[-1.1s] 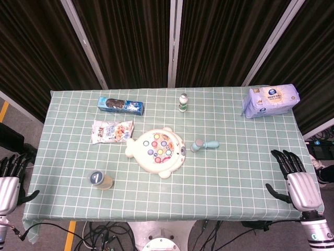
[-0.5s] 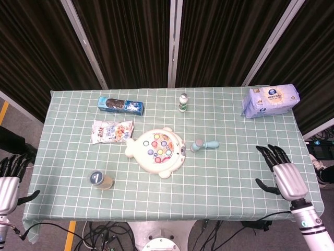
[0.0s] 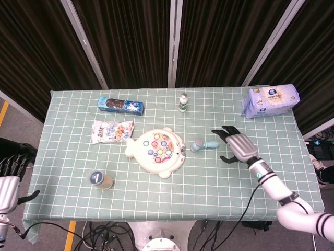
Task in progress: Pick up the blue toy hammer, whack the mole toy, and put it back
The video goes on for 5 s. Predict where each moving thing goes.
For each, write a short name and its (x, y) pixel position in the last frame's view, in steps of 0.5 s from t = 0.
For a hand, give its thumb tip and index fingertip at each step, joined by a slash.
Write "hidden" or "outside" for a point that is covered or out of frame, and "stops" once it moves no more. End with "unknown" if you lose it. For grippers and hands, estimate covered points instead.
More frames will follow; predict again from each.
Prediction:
blue toy hammer: (204, 145) (204, 145) (204, 145) (204, 145) (204, 145) (203, 144) (200, 141) (174, 146) (172, 147) (166, 149) (162, 146)
right robot hand: (221, 157)/(212, 131) (207, 152)/(201, 136) (204, 149)/(200, 139) (202, 149)/(199, 139) (202, 148)/(200, 139) (201, 146)/(199, 138) (199, 143)/(197, 135) (175, 148)/(170, 140) (173, 150)/(168, 141) (168, 151)/(161, 142) (163, 148)/(158, 140)

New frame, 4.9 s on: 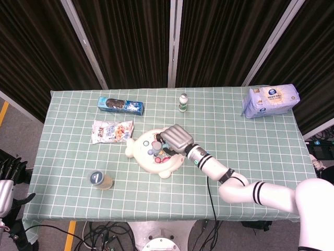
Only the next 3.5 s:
blue toy hammer: (162, 146) (160, 145) (169, 142) (184, 139) (198, 143) (204, 147) stops
right robot hand: (164, 149)/(158, 140) (162, 147)/(156, 139) (170, 143)/(165, 136) (184, 141)/(180, 133) (197, 146)/(194, 137) (203, 150)/(200, 141) (205, 153)/(198, 140) (220, 150)/(213, 127)

